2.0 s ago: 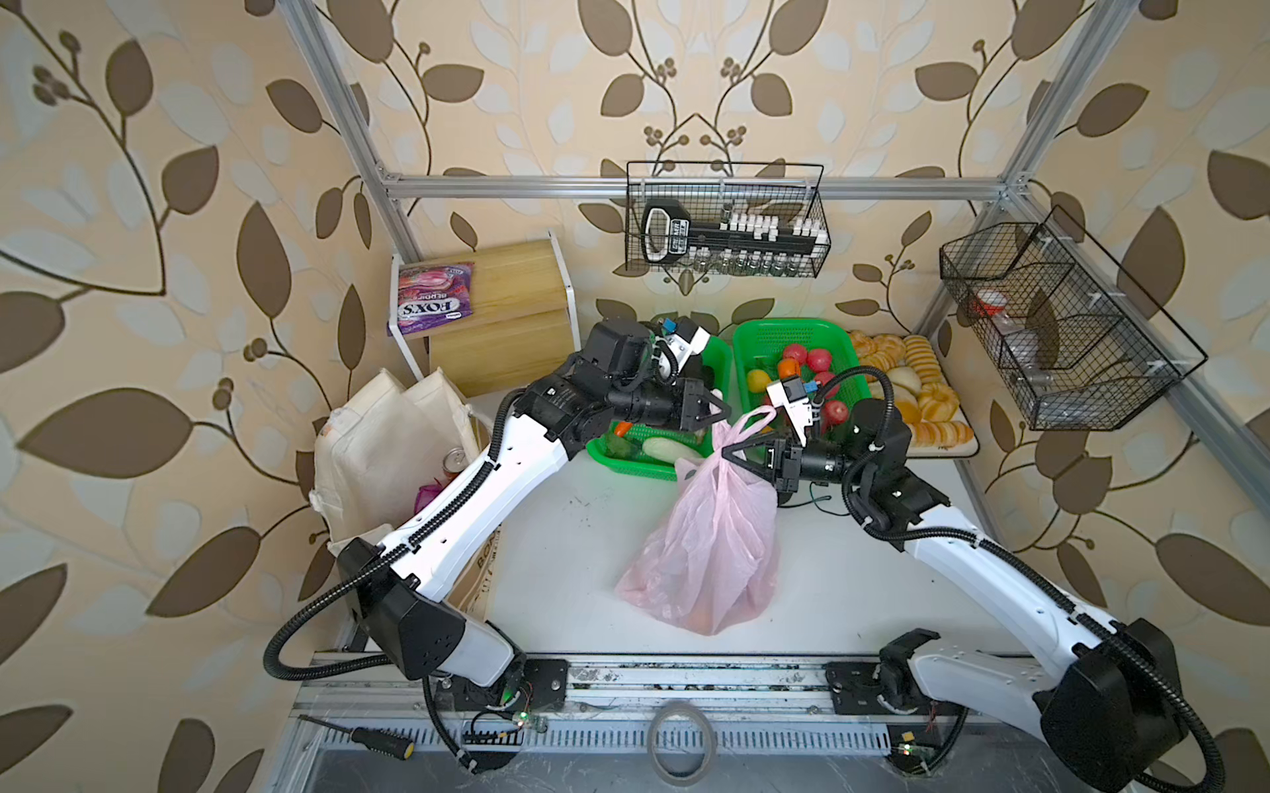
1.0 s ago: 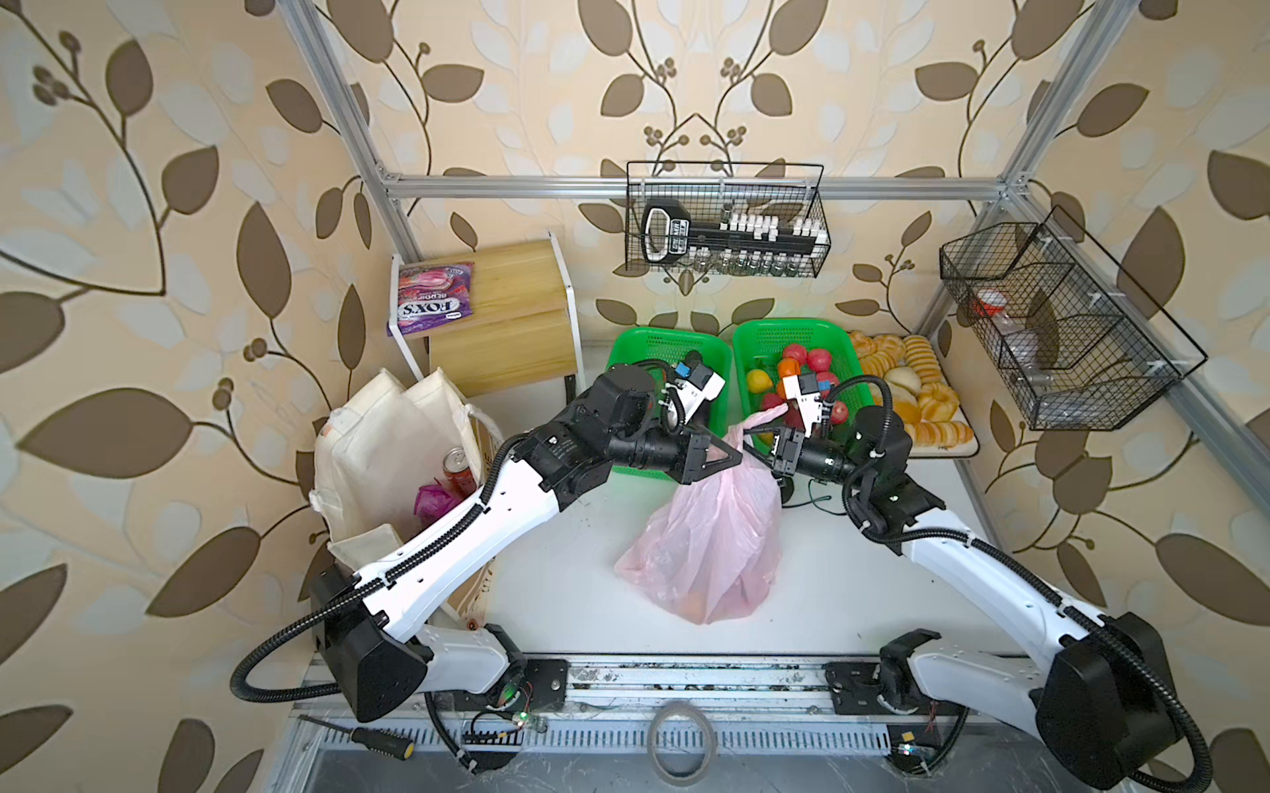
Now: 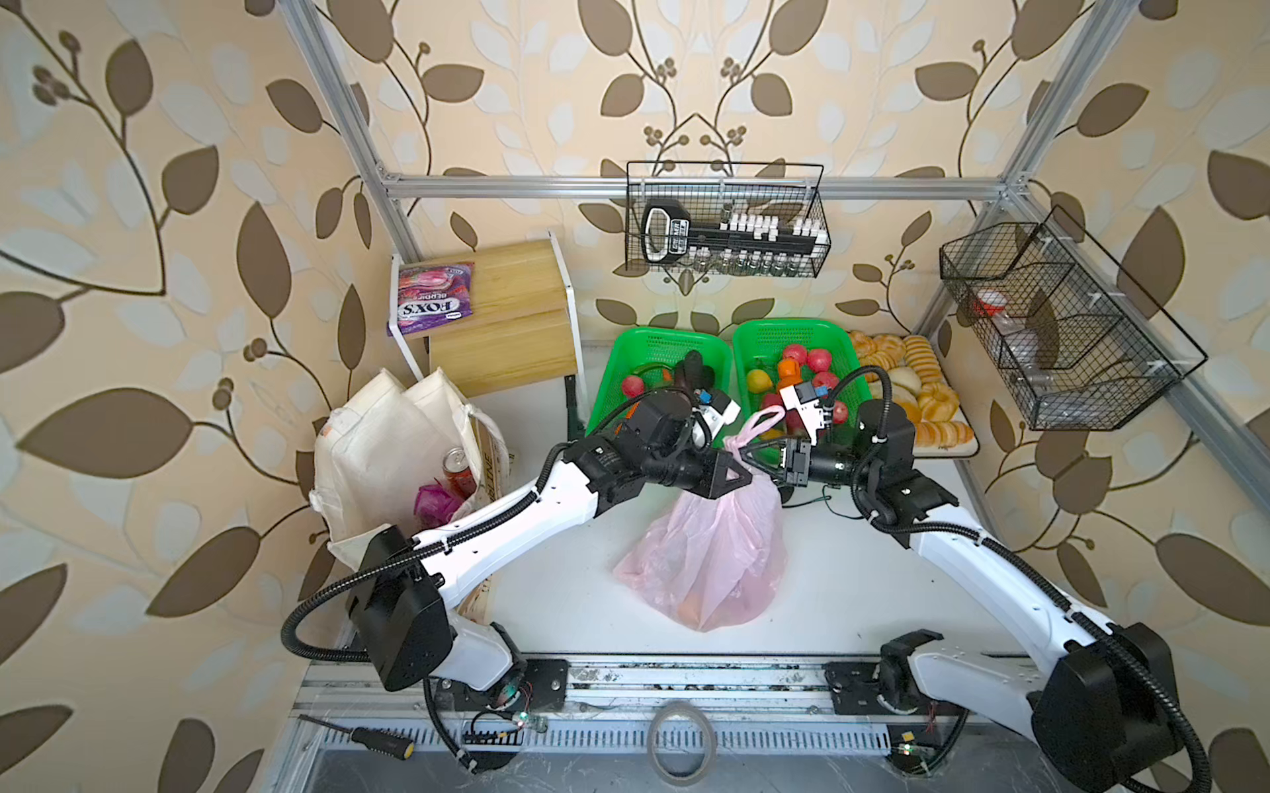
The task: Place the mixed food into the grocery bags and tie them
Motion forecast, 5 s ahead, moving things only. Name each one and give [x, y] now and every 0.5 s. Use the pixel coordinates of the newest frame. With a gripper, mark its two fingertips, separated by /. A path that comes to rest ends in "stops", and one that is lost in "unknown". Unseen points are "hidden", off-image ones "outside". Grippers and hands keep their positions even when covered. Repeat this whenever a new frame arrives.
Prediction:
left gripper: [754, 476]/[750, 482] [752, 474]/[748, 480] [756, 478]/[752, 484] [748, 469]/[744, 479] [743, 467]/[738, 478] [741, 469]/[735, 479] [739, 469]/[731, 479] [733, 463]/[725, 474] [728, 458]/[720, 469] [722, 453]/[714, 465] [717, 451]/[710, 465]
right gripper: [742, 448]/[742, 456] [740, 450]/[740, 458] [732, 448]/[732, 456] [731, 444]/[731, 452] [731, 442]/[731, 450] [733, 442]/[733, 449] [735, 445]/[735, 451] [739, 458]/[739, 464] [743, 467]/[743, 472] [750, 467]/[750, 473] [747, 484]/[747, 490]

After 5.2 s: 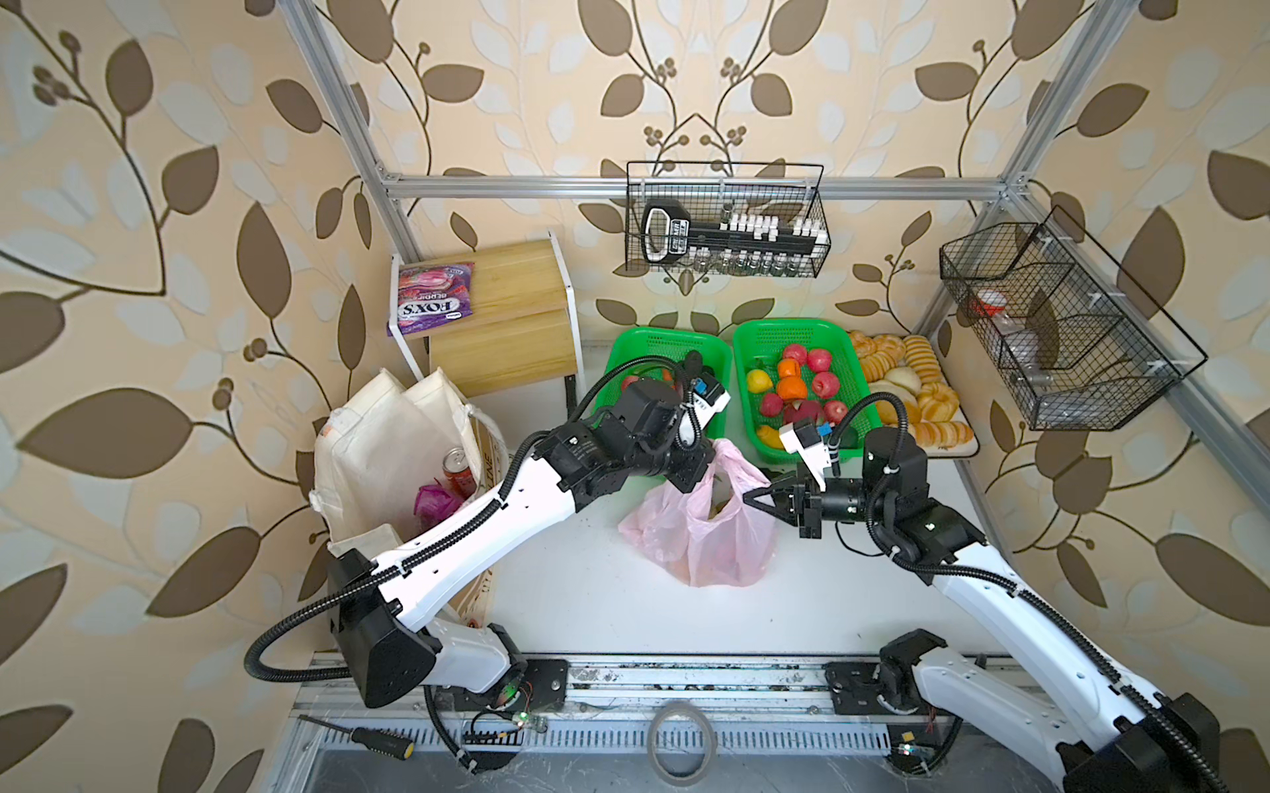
pink plastic bag: [707, 521] [716, 521] [725, 521] stops
right gripper: [742, 494]/[742, 500] [750, 490]/[737, 513] [759, 476]/[744, 506] [770, 448]/[770, 468] [748, 457]/[751, 470] [737, 471]/[737, 482] [739, 456]/[737, 464] [735, 448]/[734, 456] [736, 449]/[736, 457] [745, 447]/[745, 455] [750, 442]/[753, 450]

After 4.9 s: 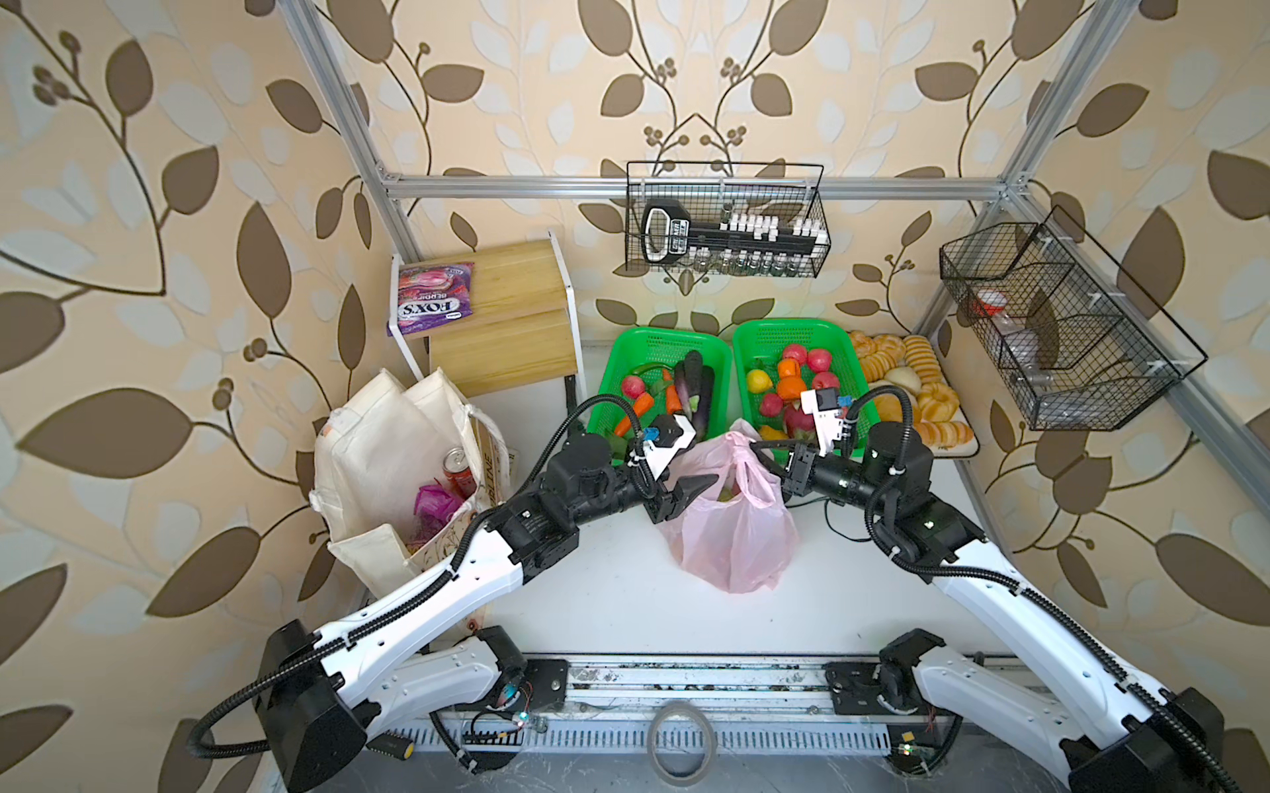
left gripper: [696, 450]/[718, 478] [724, 494]/[742, 525] [732, 498]/[748, 531] [754, 480]/[763, 516] [743, 489]/[749, 502] [703, 485]/[707, 493] [671, 482]/[675, 490] [642, 480]/[644, 488] [641, 490]/[643, 498] [653, 488]/[657, 498] [673, 480]/[673, 488]
right gripper: [750, 442]/[752, 450] [752, 440]/[754, 448] [754, 440]/[756, 448] [754, 440]/[756, 448] [758, 440]/[760, 448] [779, 439]/[781, 446] [793, 441]/[795, 449] [792, 447]/[794, 456] [764, 456]/[764, 466] [768, 448]/[768, 458] [768, 446]/[768, 456]

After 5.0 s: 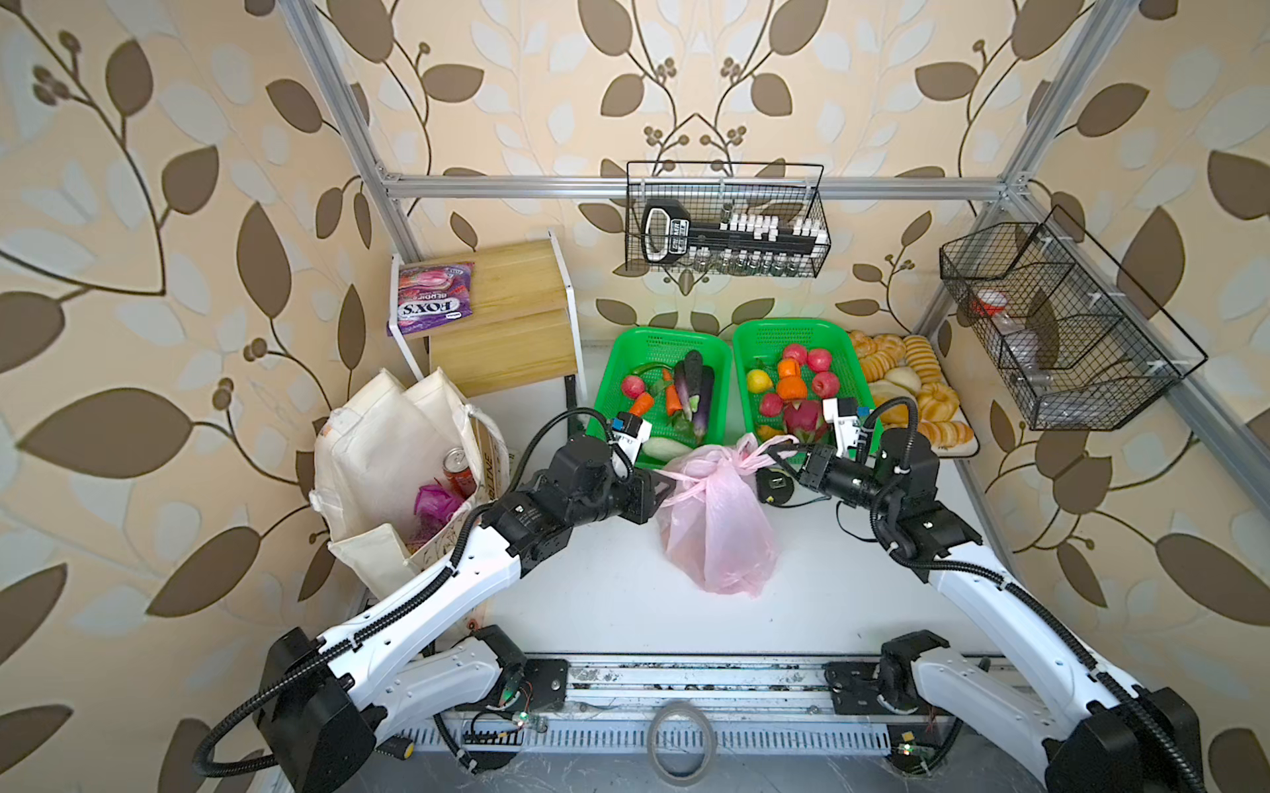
pink plastic bag: [716, 519] [714, 517] [714, 519] [713, 520] [715, 519] [717, 519] [715, 528] [712, 538] [712, 539] [708, 543] [712, 551]
left gripper: [673, 480]/[673, 488] [643, 478]/[643, 488] [643, 482]/[643, 492] [643, 485]/[643, 495] [637, 484]/[637, 494] [626, 482]/[626, 492] [622, 492]/[622, 503] [618, 502]/[618, 513] [615, 508]/[615, 519] [611, 506]/[611, 519] [629, 454]/[635, 478]
right gripper: [768, 446]/[768, 456] [790, 454]/[792, 462] [778, 455]/[780, 463] [767, 456]/[769, 463] [770, 453]/[773, 461] [789, 454]/[793, 462] [796, 469]/[800, 478] [803, 485]/[807, 494] [812, 474]/[816, 484] [808, 484]/[812, 494] [841, 424]/[833, 440]

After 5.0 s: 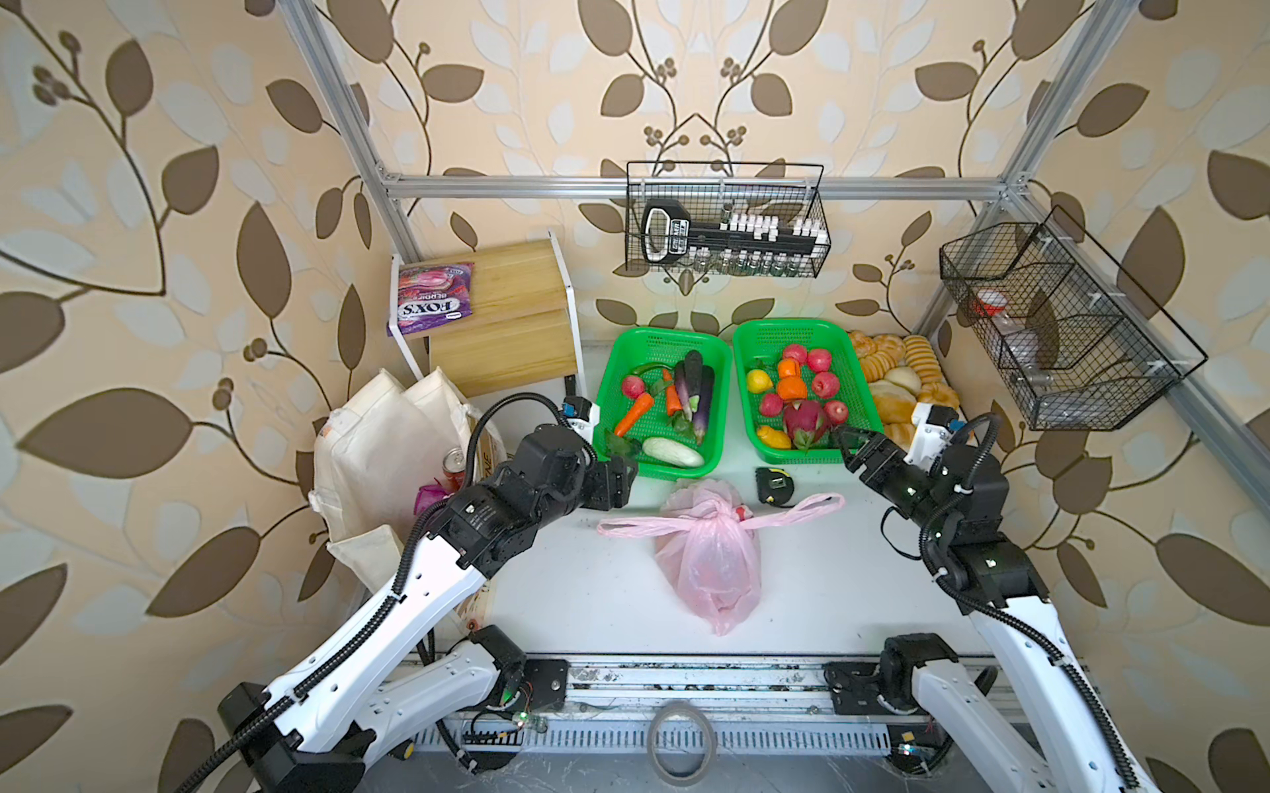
pink plastic bag: [712, 551] [712, 553] [713, 552] [717, 546] [690, 482] [600, 405] [469, 379] [423, 429] [429, 466] [435, 473] [423, 470]
cream tote bag: [407, 490] [407, 490] [407, 490] [407, 490] [407, 490] [409, 493] [412, 496] [416, 500] stops
left gripper: [629, 454]/[635, 478] [699, 509]/[714, 522] [725, 532]/[747, 537] [727, 523]/[739, 527] [683, 457]/[689, 462] [586, 382]/[593, 387] [457, 354]/[467, 358] [398, 385]/[408, 385] [414, 423]/[423, 423] [421, 437]/[431, 437] [404, 434]/[419, 437]

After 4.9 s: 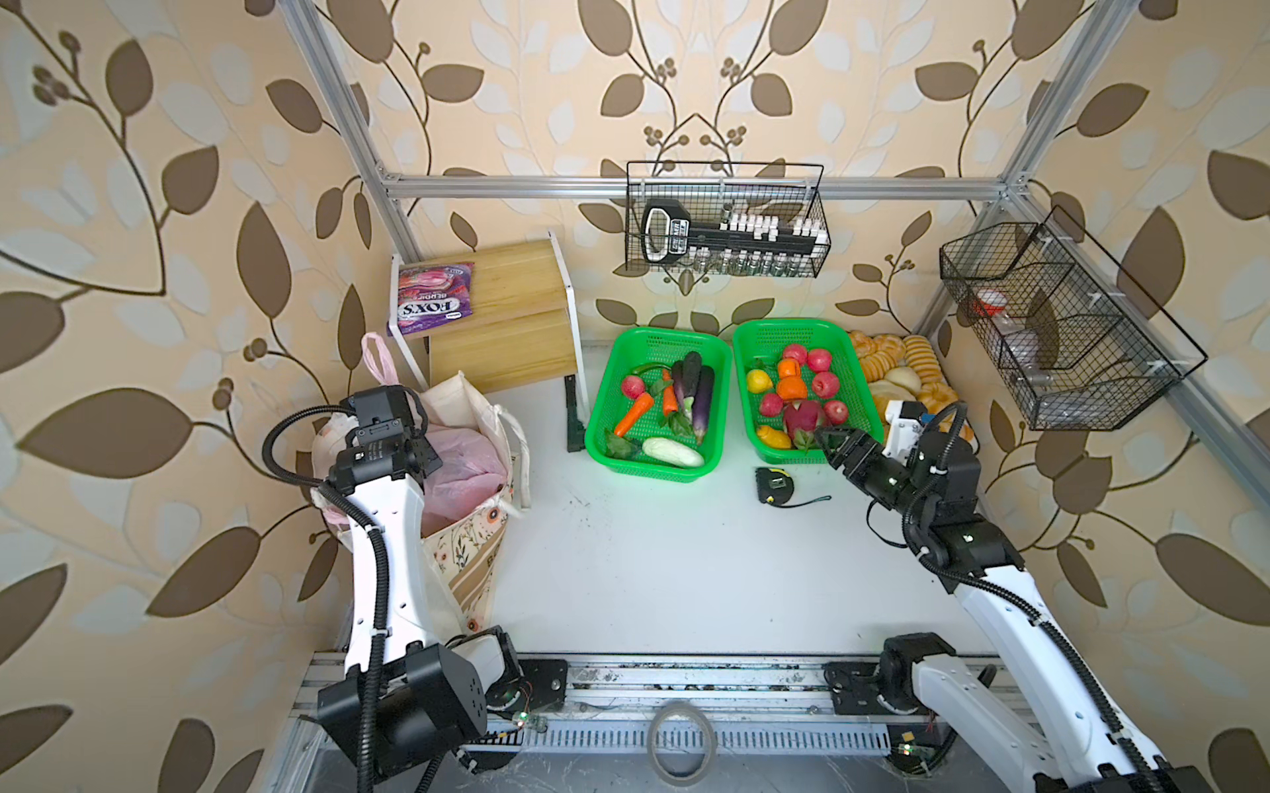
pink plastic bag: [423, 470] [427, 472] [428, 471] [430, 470] [429, 469] [425, 468] [409, 468] [417, 468] [415, 470] [392, 467] [377, 466]
cream tote bag: [423, 502] [425, 502] [425, 502] [426, 502] [423, 498] [416, 493] [401, 492] [405, 492] [405, 492] [397, 488] [391, 486]
left gripper: [407, 438]/[417, 438] [395, 418]/[429, 430] [448, 395]/[468, 416] [500, 371]/[506, 401] [587, 393]/[583, 427] [639, 442]/[635, 475] [552, 422]/[558, 458] [605, 446]/[603, 484] [617, 456]/[613, 488] [577, 447]/[578, 478] [558, 448]/[562, 480]
right gripper: [825, 424]/[820, 448] [828, 424]/[822, 448] [830, 425]/[825, 450] [832, 426]/[828, 451] [839, 438]/[833, 465] [846, 454]/[838, 483] [841, 452]/[833, 482] [837, 436]/[831, 466] [841, 430]/[835, 458] [848, 440]/[841, 469] [841, 464]/[835, 494]

